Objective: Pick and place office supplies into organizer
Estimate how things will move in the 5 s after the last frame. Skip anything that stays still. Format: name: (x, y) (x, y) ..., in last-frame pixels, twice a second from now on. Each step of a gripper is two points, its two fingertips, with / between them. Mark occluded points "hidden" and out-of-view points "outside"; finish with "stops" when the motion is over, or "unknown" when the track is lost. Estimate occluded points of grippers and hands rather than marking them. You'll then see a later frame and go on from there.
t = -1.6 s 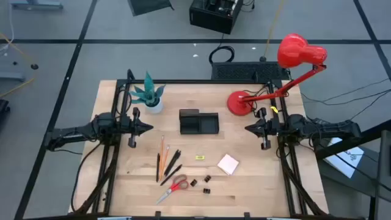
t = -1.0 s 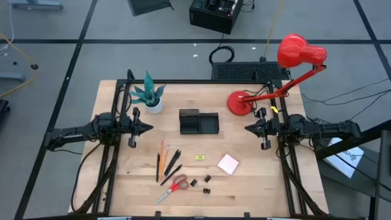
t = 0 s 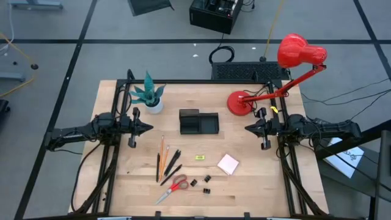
robot's right gripper: (245, 129)/(245, 129) (245, 129)/(245, 129) (245, 129)/(245, 129) (245, 129)/(245, 129) (245, 129)/(245, 129) (245, 129)/(245, 129) (245, 129)/(245, 129) (246, 128)/(246, 128) (246, 127)/(246, 126) (237, 136)/(237, 135) (230, 150)/(229, 145)

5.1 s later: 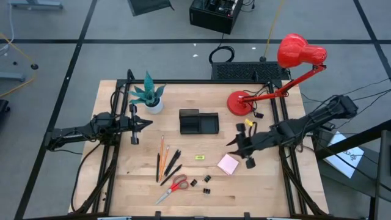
pink sticky note pad: (228, 164) (228, 164) (228, 164) (228, 164) (227, 164) (226, 163) (224, 162) (222, 161) (220, 159) (218, 156) (214, 146)
robot's right gripper: (228, 153)/(227, 145) (230, 158)/(227, 146) (236, 169)/(230, 156) (238, 168)/(231, 157) (236, 168)/(231, 158) (232, 167)/(227, 159) (229, 169)/(227, 165) (228, 167)/(227, 165) (226, 163)/(226, 163) (223, 160)/(223, 160) (220, 154)/(220, 154)

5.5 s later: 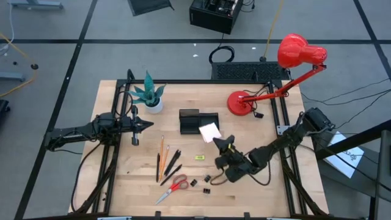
pink sticky note pad: (210, 133) (208, 123) stops
robot's right gripper: (214, 137)/(214, 137) (211, 127)/(211, 127) (214, 125)/(214, 125) (211, 126)/(211, 126) (211, 125)/(211, 125) (210, 130)/(210, 127) (209, 128)/(210, 124) (210, 131)/(210, 131) (217, 109)/(217, 109) (218, 104)/(218, 104) (215, 108)/(215, 108)

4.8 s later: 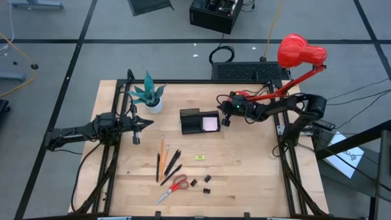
robot's left gripper: (154, 122)/(154, 122) (154, 122)/(154, 122) (154, 122)/(154, 122) (154, 122)/(154, 122) (155, 128)/(155, 129) (160, 132)/(160, 133) (164, 138)/(164, 138) (164, 141)/(168, 144) (161, 138)/(167, 141) stops
robot's right gripper: (216, 107)/(216, 107) (215, 111)/(215, 111) (215, 102)/(216, 102) (219, 133)/(219, 133) (233, 143)/(233, 143) (232, 143)/(232, 143) (234, 138)/(234, 138) stops

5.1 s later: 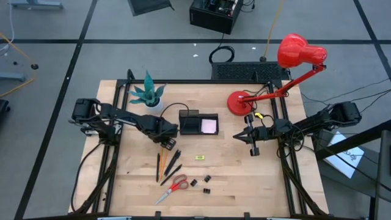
orange pencil: (161, 156) (162, 155) (162, 153) (162, 151) (176, 135) (189, 119) (193, 109) (195, 110) (195, 113) stops
black pen: (158, 167) (150, 168) (143, 168) (136, 169) stops
robot's left gripper: (159, 140)/(165, 144) (160, 141)/(163, 143) (162, 141)/(163, 141) (174, 138)/(174, 138) (189, 129)/(189, 130) (193, 111)/(193, 113) (198, 99)/(198, 101) (204, 104)/(204, 105) (203, 109)/(203, 110) (201, 110)/(201, 111) (202, 108)/(203, 113)

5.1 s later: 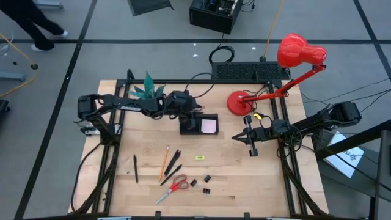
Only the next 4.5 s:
orange pencil: (164, 163) (164, 163) (164, 163) (164, 163) (164, 163) (166, 161) (169, 156) (172, 151) (182, 132) (193, 110)
robot's left gripper: (202, 106)/(203, 112) (184, 107)/(186, 115) (172, 137)/(175, 143) (164, 147)/(169, 151) (166, 147)/(171, 151) (166, 149)/(169, 152) (170, 149)/(170, 150) (183, 142)/(183, 143) (199, 127)/(199, 127) (198, 99)/(198, 100)

